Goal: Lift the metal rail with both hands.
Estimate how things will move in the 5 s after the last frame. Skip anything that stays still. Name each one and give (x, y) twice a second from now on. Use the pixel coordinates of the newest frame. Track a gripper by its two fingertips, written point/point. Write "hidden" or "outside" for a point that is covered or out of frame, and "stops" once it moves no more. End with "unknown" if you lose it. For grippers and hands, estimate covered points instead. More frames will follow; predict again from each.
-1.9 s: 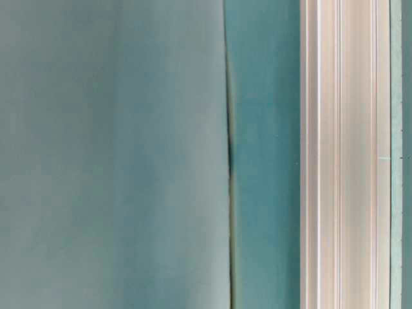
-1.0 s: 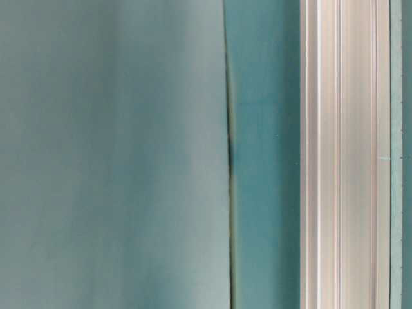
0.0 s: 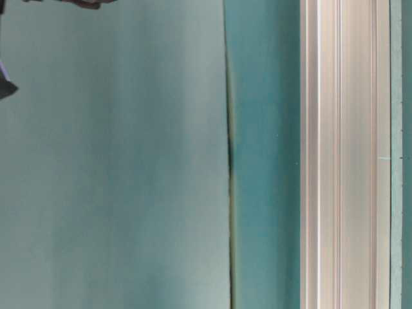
silver metal rail: (346, 156) (346, 156) (346, 156) (346, 156) (346, 156) (346, 156) (346, 156) (346, 156) (346, 156) (343, 156) (277, 158)
right gripper: (174, 0)/(190, 0) (206, 0)/(229, 0) (229, 7)/(254, 0) (252, 15)/(280, 1) (277, 22)/(311, 3) (306, 16)/(343, 1) (332, 15)/(372, 0) (348, 16)/(384, 0) (353, 13)/(379, 1) (354, 12)/(378, 0) (286, 9)/(308, 0)
left gripper: outside outside outside (250, 287)/(279, 308) (294, 285)/(332, 308) (326, 285)/(367, 308) (348, 288)/(392, 308) (355, 293)/(393, 308) (359, 294)/(388, 307) (353, 297)/(381, 308) (285, 301)/(310, 308)

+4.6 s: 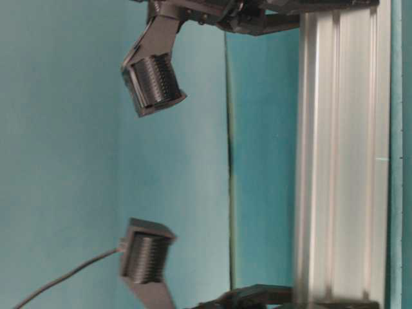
silver metal rail: (342, 156) (262, 158) (182, 159) (77, 164) (12, 166) hidden hidden hidden hidden (183, 164) (277, 160)
right gripper: (354, 12)/(378, 0) (270, 9)/(293, 0) (186, 6)/(207, 0) (85, 2)/(103, 0) outside outside outside outside outside (182, 18)/(200, 8) (283, 19)/(302, 8)
left gripper: (352, 297)/(379, 308) (270, 302)/(294, 308) (188, 307)/(209, 308) outside outside outside outside outside outside (192, 308)/(211, 308) (289, 299)/(311, 308)

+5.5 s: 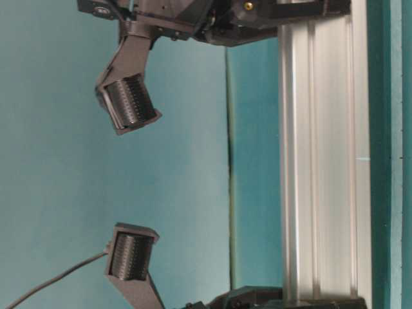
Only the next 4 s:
silver metal rail: (325, 158) (340, 161) (344, 158) (345, 156) stops
right gripper: (328, 18)/(350, 6) (346, 21)/(368, 10) (351, 18)/(373, 7) (352, 17)/(378, 4) (353, 19)/(387, 3) (355, 21)/(397, 1) (341, 22)/(384, 0) (270, 28)/(302, 5) (197, 37)/(218, 12)
left gripper: (341, 296)/(365, 306) (353, 299)/(379, 308) (357, 295)/(382, 305) (358, 294)/(386, 305) (357, 297)/(391, 306) (356, 300)/(397, 308) (327, 295)/(367, 307) (240, 284)/(263, 304) (171, 281)/(181, 305)

